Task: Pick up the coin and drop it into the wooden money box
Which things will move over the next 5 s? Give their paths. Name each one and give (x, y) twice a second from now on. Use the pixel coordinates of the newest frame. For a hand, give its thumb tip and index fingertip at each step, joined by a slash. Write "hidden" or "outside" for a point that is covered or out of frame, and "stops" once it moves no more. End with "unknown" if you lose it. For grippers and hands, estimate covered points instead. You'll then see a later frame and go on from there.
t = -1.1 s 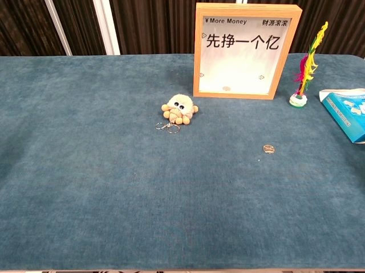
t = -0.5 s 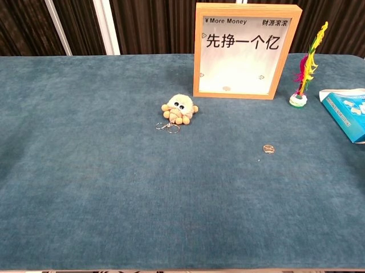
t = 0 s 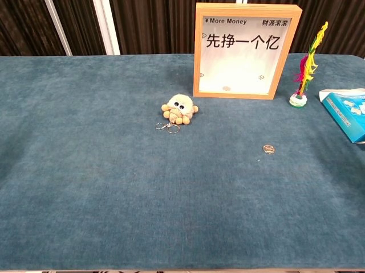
small metal coin: (269, 149) (269, 149) (269, 149) (269, 149) (269, 149) (269, 149) (268, 150) (268, 150) (267, 144) (287, 64) hidden
robot hand with orange fingertips: outside (336, 142)/(327, 115) (302, 153)/(294, 131) (285, 160)/(277, 140) (278, 163)/(270, 143) (275, 164)/(268, 146) (272, 160)/(268, 147) (268, 154)/(269, 148) (266, 147)/(268, 142) (287, 67)/(289, 62) outside

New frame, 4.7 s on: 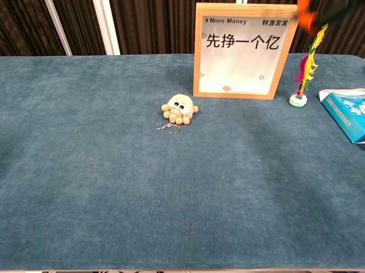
small metal coin: (300, 14) hidden hidden hidden hidden hidden hidden (257, 2) (255, 3) (245, 67) (241, 87)
robot hand with orange fingertips: (300, 17)/(302, 11) outside outside outside outside outside outside (257, 1)/(259, 0) (255, 2)/(258, 0) (254, 2)/(259, 1) outside

